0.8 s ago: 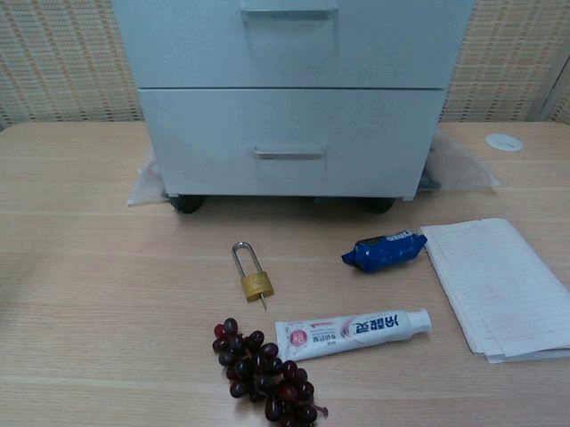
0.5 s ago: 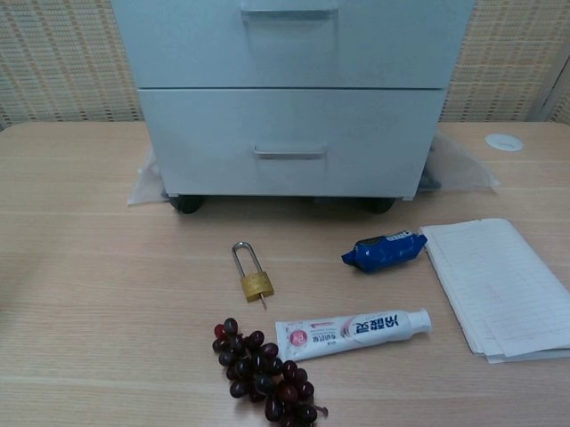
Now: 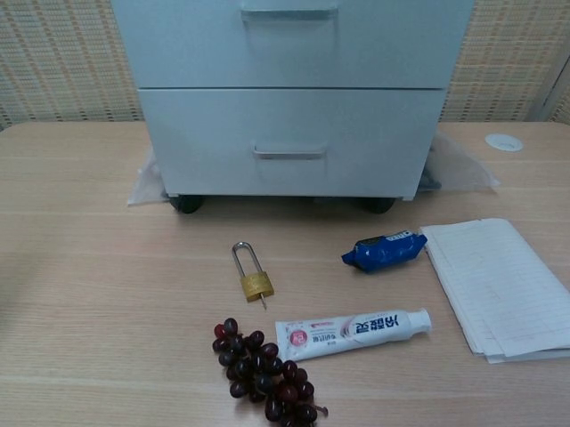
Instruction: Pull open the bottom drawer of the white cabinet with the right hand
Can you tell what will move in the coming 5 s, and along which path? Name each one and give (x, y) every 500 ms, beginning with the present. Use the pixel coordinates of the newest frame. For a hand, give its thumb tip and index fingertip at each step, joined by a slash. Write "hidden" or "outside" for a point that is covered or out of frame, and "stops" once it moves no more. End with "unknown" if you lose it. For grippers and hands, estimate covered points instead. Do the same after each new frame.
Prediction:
white drawer with handle: (290, 141) (290, 141) (290, 141) (290, 141) (290, 141) (290, 143) (290, 150) (290, 160) (290, 171) (289, 181) (289, 185)
right robot hand: outside outside (417, 174)/(375, 134) (366, 184)/(326, 145) (346, 186)/(309, 147) (338, 194)/(303, 154) (339, 208)/(303, 167) (341, 227)/(300, 185) (344, 251)/(296, 205) (344, 268)/(283, 220) (390, 188)/(322, 123)

